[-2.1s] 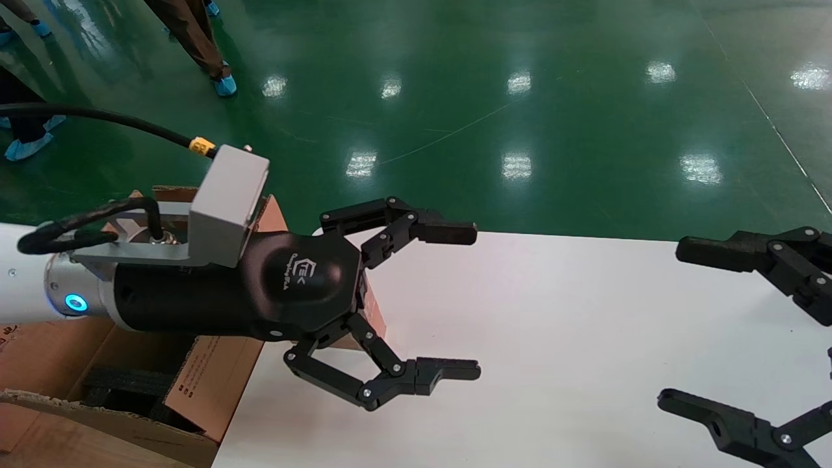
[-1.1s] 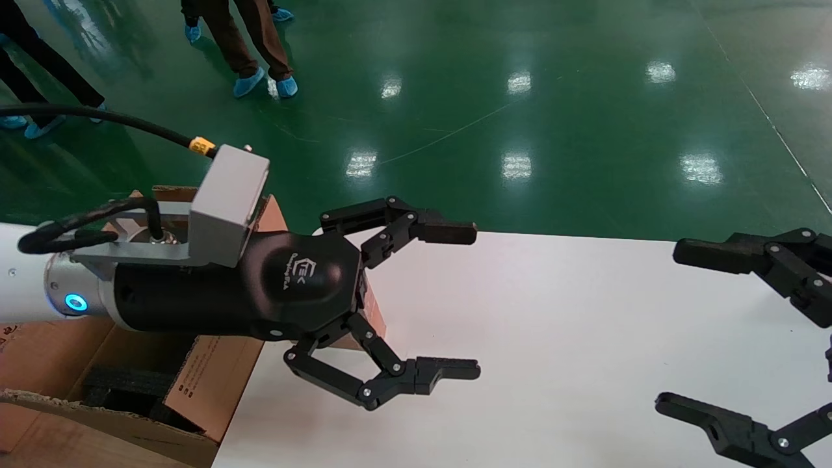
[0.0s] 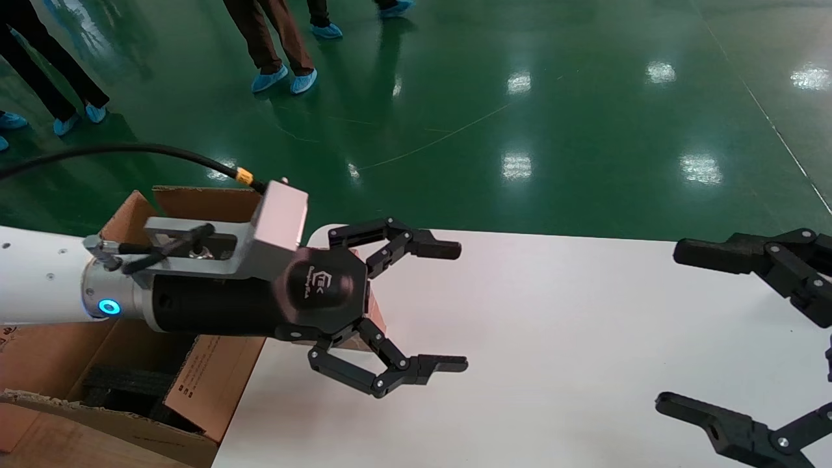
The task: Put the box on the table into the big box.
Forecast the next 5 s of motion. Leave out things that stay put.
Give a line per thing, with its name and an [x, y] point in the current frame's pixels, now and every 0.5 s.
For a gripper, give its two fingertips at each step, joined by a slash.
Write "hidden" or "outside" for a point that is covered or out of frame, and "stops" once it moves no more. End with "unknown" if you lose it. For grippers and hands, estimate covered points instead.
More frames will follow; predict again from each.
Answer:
small brown cardboard box: [328, 298] [328, 298] [328, 298] [328, 298] [328, 298] [327, 295] [322, 262] [287, 174] [176, 168] [124, 245] [110, 276]
left gripper: [459, 251]/[467, 364] [374, 239]/[384, 319] [312, 226]/[321, 294] [312, 234]/[319, 299] [313, 239]/[319, 301] [319, 240]/[324, 291] [306, 219]/[325, 257] [246, 130]/[280, 162] [137, 123]/[169, 149] [95, 209]/[127, 222] [84, 242]/[115, 251]
right gripper: [675, 251]/[657, 402] [675, 251]/[657, 402] [675, 251]/[657, 402] [675, 251]/[657, 402] [672, 253]/[654, 398] [659, 262]/[643, 377] [643, 285]/[633, 341] [638, 306]/[636, 320] [638, 308]/[637, 317] [638, 308]/[637, 317] [639, 301]/[636, 324]

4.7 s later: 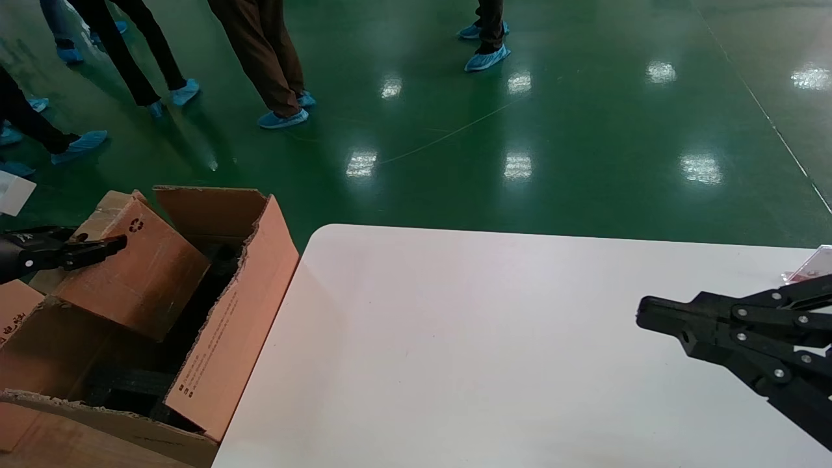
small brown cardboard box: [122, 266] [99, 283] [106, 288] [110, 293] [109, 298] [110, 303] [122, 310] [126, 313] [135, 309] [153, 316] [168, 328]
left gripper: [96, 231]/[126, 242] [74, 251]/[105, 259] [86, 257]/[116, 264] [93, 262]/[121, 270] [90, 266]/[119, 274] [91, 272]/[120, 281] [105, 284]/[133, 293] [110, 288]/[138, 298] [104, 282]/[136, 293] [141, 254]/[181, 272] [209, 217]/[253, 245]
right gripper: [638, 308]/[637, 317] [640, 295]/[634, 330] [654, 272]/[642, 365] [665, 256]/[648, 389] [670, 253]/[653, 396] [675, 251]/[657, 402] stops

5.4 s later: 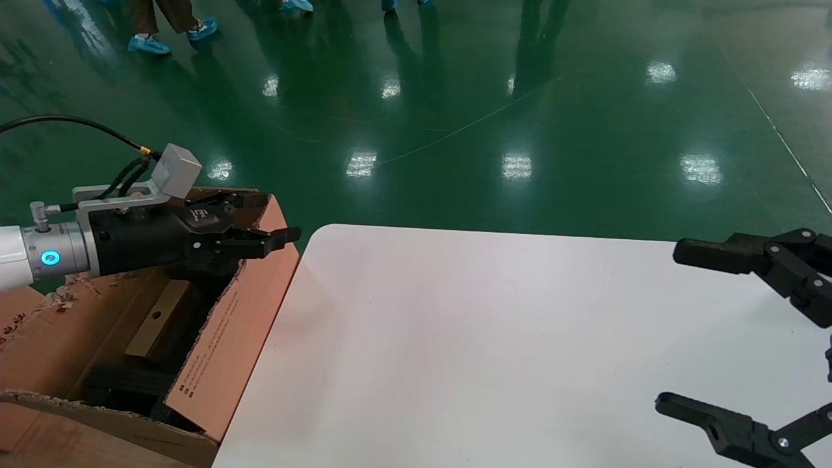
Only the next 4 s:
left gripper: [266, 198]/[300, 233] [279, 162]/[313, 200] [312, 134]/[342, 182] [363, 159]/[385, 234] [417, 197]/[430, 303] [470, 234]/[475, 371] [478, 238]/[482, 378] [476, 234]/[480, 371] [476, 234]/[480, 369]
right gripper: [675, 251]/[657, 402] [675, 251]/[657, 402] [673, 252]/[654, 399] [663, 266]/[649, 377] [652, 284]/[644, 351] [641, 302]/[638, 325] [643, 290]/[636, 338] [651, 269]/[637, 364] [669, 255]/[651, 392]

